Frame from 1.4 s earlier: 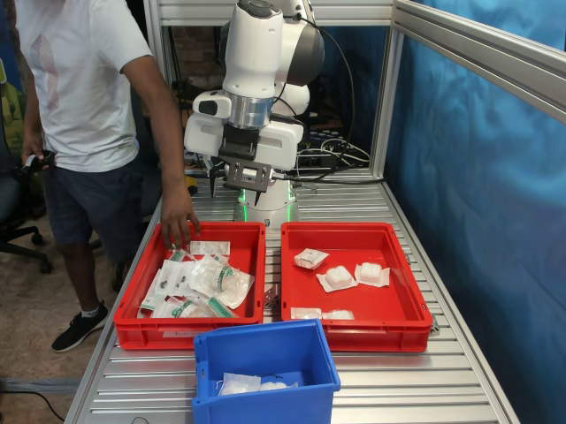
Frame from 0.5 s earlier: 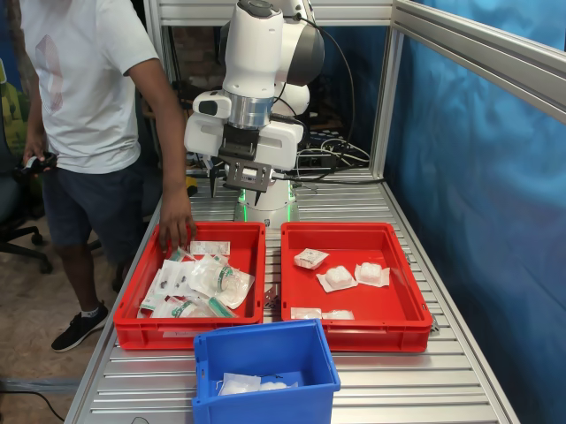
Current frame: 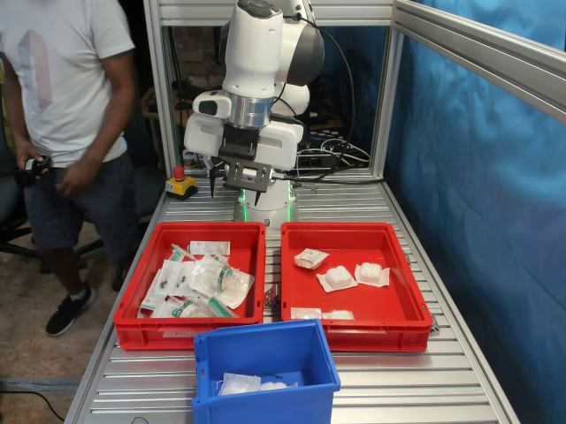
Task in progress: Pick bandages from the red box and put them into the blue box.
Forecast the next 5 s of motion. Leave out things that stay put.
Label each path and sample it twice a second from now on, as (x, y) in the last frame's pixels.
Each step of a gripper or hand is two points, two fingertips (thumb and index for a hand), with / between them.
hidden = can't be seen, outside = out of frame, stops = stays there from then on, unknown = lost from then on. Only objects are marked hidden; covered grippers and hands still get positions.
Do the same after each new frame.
human hand on the left: (39, 160)/(22, 170) (32, 147)/(19, 161) (25, 135)/(17, 152) (20, 130)/(18, 148) (14, 137)/(14, 148) (6, 132)/(5, 140) (5, 122)/(9, 134) (16, 120)/(19, 138) (22, 124)/(22, 143) (21, 130)/(16, 145) (19, 137)/(9, 147)
human hand on the right: (58, 186)/(65, 196) (45, 163)/(52, 177) (32, 139)/(39, 157) (26, 126)/(34, 146) (30, 128)/(39, 147) (33, 129)/(42, 148) (31, 129)/(42, 149) (30, 125)/(40, 146) (50, 117)/(63, 136) (80, 107)/(101, 120) (111, 96)/(139, 104)

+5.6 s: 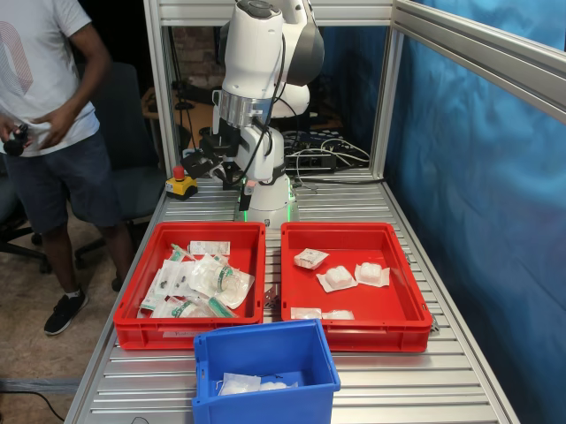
human hand on the left: (18, 129)/(6, 141) (27, 121)/(31, 137) (41, 119)/(47, 135) (33, 109)/(37, 129) (10, 106)/(4, 123) outside outside outside (6, 113)/(2, 125) outside outside
human hand on the right: (34, 122)/(41, 148) (28, 116)/(41, 135) (46, 115)/(56, 132) (32, 111)/(42, 132) (23, 113)/(37, 135) (17, 114)/(31, 135) (12, 115)/(25, 135) (13, 117)/(25, 137) (21, 118)/(32, 139) (1, 113)/(11, 133) (0, 112)/(10, 132)
gripper: (228, 183)/(242, 203) (241, 184)/(248, 203) (258, 184)/(261, 203) (275, 184)/(281, 203) (289, 185)/(296, 205) (298, 197)/(306, 217) (306, 212)/(315, 231) (312, 224)/(321, 242) (316, 239)/(324, 258) (317, 246)/(324, 266) (319, 253)/(326, 273)

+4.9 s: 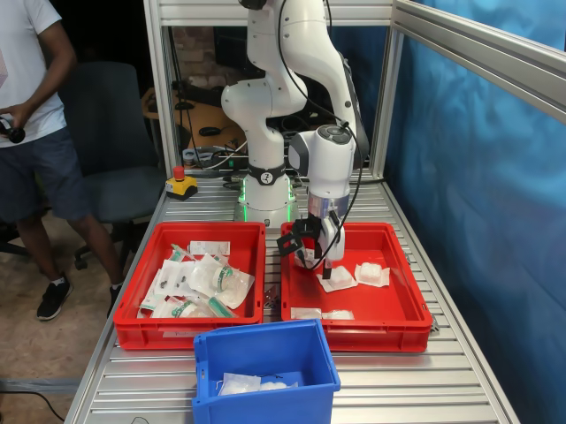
human hand on the left: outside outside outside outside outside outside outside outside (3, 121)/(2, 135) (13, 119)/(19, 137) (27, 121)/(34, 139)
human hand on the right: (0, 112)/(11, 132) (0, 112)/(8, 132) (0, 112)/(8, 132) (0, 112)/(8, 132) (0, 112)/(8, 132) (0, 112)/(8, 132) (0, 114)/(10, 133) (0, 115)/(12, 134) (4, 115)/(17, 135) (15, 116)/(30, 133) (26, 119)/(37, 133)
gripper: (318, 253)/(326, 272) (325, 253)/(333, 272) (332, 253)/(341, 273) (332, 260)/(341, 280) (334, 262)/(344, 282) (335, 263)/(345, 282) (335, 263)/(345, 283) (335, 263)/(345, 283) (335, 263)/(345, 283) (336, 264)/(345, 282) (338, 268)/(343, 278)

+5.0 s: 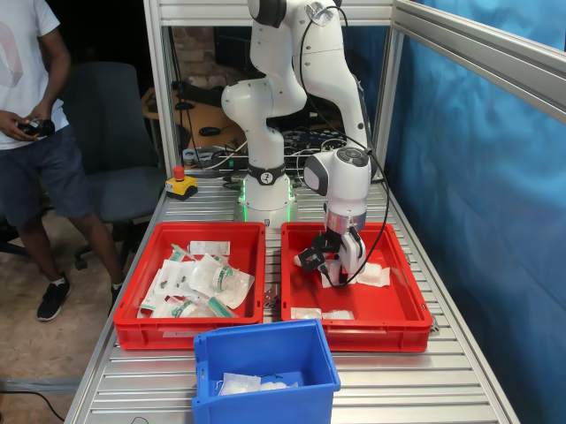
white bandage packet: (338, 273) (337, 269) (336, 257) (324, 238) (306, 230) (285, 236) (263, 242) (253, 262) (250, 287) (245, 306) (243, 308)
human hand on the left: (27, 121)/(34, 139) (20, 123)/(27, 141) (9, 128)/(11, 144) outside outside outside outside outside (11, 102)/(5, 115) (23, 95)/(19, 108) (34, 53)/(38, 66)
human hand on the right: (26, 119)/(37, 133) (18, 120)/(31, 137) (6, 122)/(21, 143) (1, 118)/(11, 141) (0, 111)/(5, 134) (0, 102)/(3, 124) (0, 94)/(1, 113) (0, 91)/(1, 114) (16, 86)/(19, 108) (46, 81)/(51, 100) (132, 102)/(142, 113)
gripper: (338, 268)/(343, 278) (340, 271)/(341, 274) (338, 257)/(339, 260) (333, 236)/(334, 239) (307, 227)/(307, 229) (281, 215)/(280, 217) (262, 232)/(260, 234) (258, 265)/(256, 267) (256, 290)/(254, 292) (250, 309)/(248, 312) (249, 310)/(247, 312)

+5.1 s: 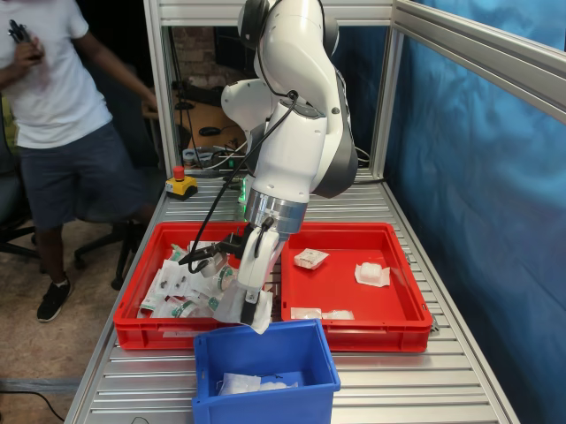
white bandage packet: (242, 308) (242, 308) (243, 319) (241, 385) stops
human hand on the left: (35, 43)/(42, 56) (77, 139)/(73, 151) (91, 119)/(86, 132) (89, 116)/(89, 128) (93, 111)/(93, 124) (95, 106)/(96, 119) (95, 96)/(96, 109) (95, 87)/(97, 99) (94, 63)/(97, 75) (83, 60)/(87, 73) (70, 99)/(73, 111)
human hand on the right: (152, 108)/(164, 117) (226, 129)/(239, 141) (227, 131)/(239, 143) (227, 131)/(239, 143) (227, 131)/(239, 143) (227, 130)/(239, 143) (226, 129)/(237, 140) (225, 127)/(236, 138) stops
gripper: (248, 310)/(247, 312) (248, 309)/(246, 312) (246, 307)/(243, 314) (247, 303)/(240, 318) (248, 301)/(238, 320) (247, 301)/(237, 321) (256, 281)/(245, 301) (264, 236)/(254, 256) (262, 201)/(251, 219) (261, 184)/(251, 199) (261, 182)/(251, 197)

